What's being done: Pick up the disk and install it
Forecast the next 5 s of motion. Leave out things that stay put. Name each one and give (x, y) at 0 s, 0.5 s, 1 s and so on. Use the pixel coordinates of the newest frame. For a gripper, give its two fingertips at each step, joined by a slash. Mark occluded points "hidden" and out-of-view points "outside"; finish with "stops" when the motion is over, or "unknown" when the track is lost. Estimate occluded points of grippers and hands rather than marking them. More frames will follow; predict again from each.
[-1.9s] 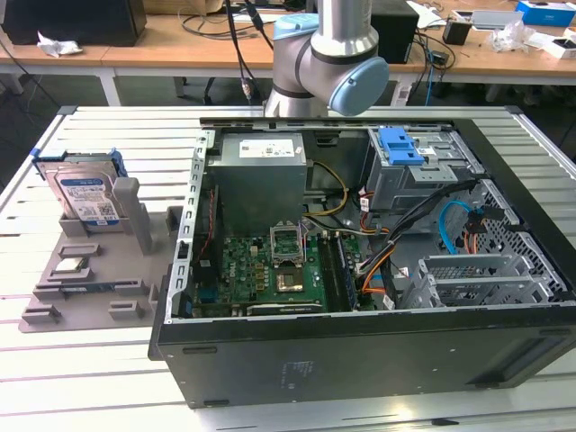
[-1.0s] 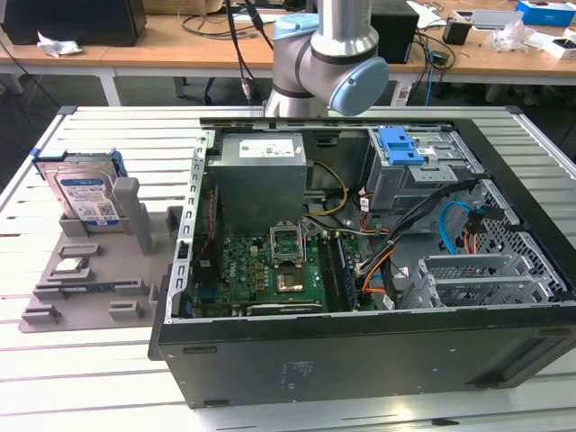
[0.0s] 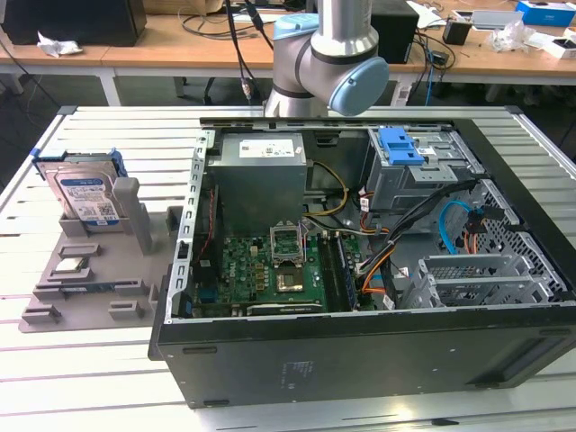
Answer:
gripper: outside outside outside (1, 126)/outside (16, 121)/outside (23, 119)/(4, 143) (28, 121)/(10, 145) (33, 125)/(16, 149) (48, 125)/(32, 149) (58, 133)/(43, 156) (63, 139)/(49, 163)

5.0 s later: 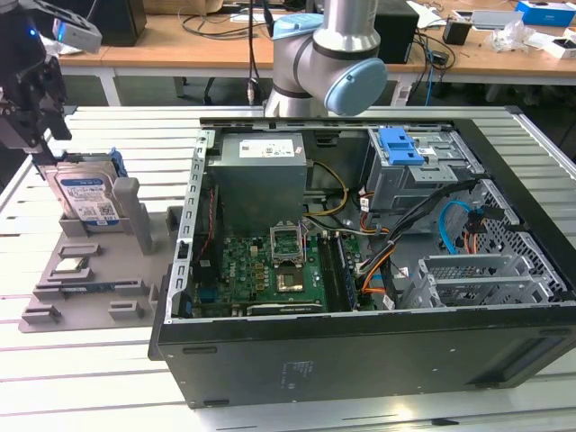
gripper: (63, 139)/(49, 163) (69, 147)/(56, 170) (73, 152)/(61, 175) (76, 157)/(65, 180) (79, 162)/(69, 185) (80, 166)/(70, 189) (80, 166)/(71, 189) (80, 170)/(73, 187) stops

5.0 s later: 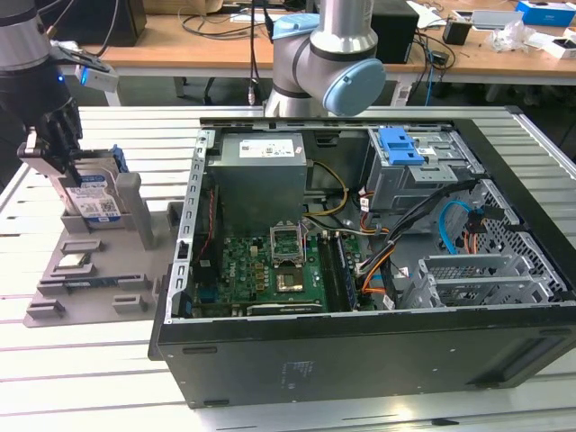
hard disk in blue caddy: (90, 187) (88, 184) (87, 181) (86, 177) (84, 173) (81, 166) (78, 162) (75, 156) (72, 150) (69, 143) (66, 136)
gripper: (79, 173)/(74, 185) (79, 172)/(74, 184) (76, 167)/(71, 179) (74, 162)/(68, 174) (72, 157)/(66, 169) (69, 150)/(63, 162) (66, 144)/(60, 156) (63, 138)/(57, 150) (59, 130)/(53, 142) (56, 122)/(49, 134) (53, 116)/(46, 128)

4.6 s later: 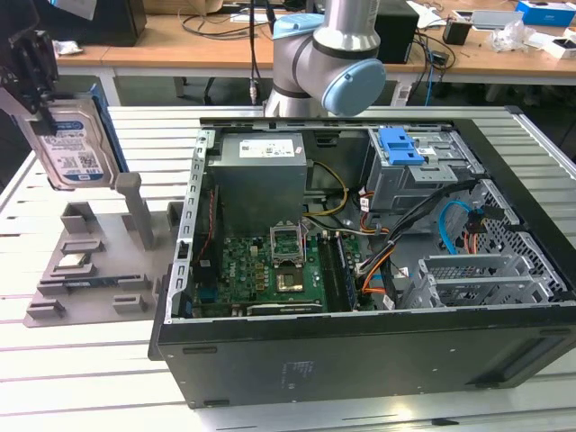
hard disk in blue caddy: (68, 141) (66, 135) (62, 126) (59, 116) (55, 105) (51, 94) (48, 86) (44, 76) (40, 64) (36, 54) (31, 43)
gripper: (55, 121)/(49, 133) (52, 114)/(45, 126) (48, 106)/(41, 118) (44, 97)/(36, 109) (40, 88)/(32, 100) (33, 73)/(24, 84) (29, 65)/(20, 76) (24, 55)/(15, 66) (19, 44)/(9, 54) (14, 32)/(3, 42) (9, 21)/outside

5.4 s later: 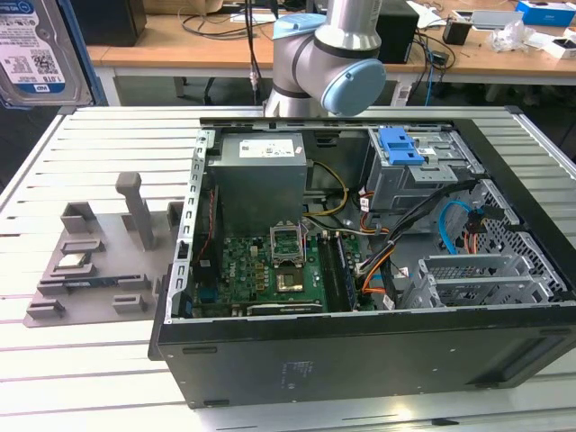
hard disk in blue caddy: (27, 33) (27, 33) (29, 32) (33, 32) (40, 33) (49, 33) (58, 33) (69, 33) (80, 33) (89, 33) (102, 33)
gripper: (3, 9)/outside (2, 7)/outside (2, 7)/outside (2, 7)/outside (16, 8)/(5, 17) (29, 8)/(19, 17) (35, 8)/(26, 17) (43, 8)/(33, 18) (57, 8)/(48, 18) (67, 9)/(59, 18) (77, 9)/(70, 18)

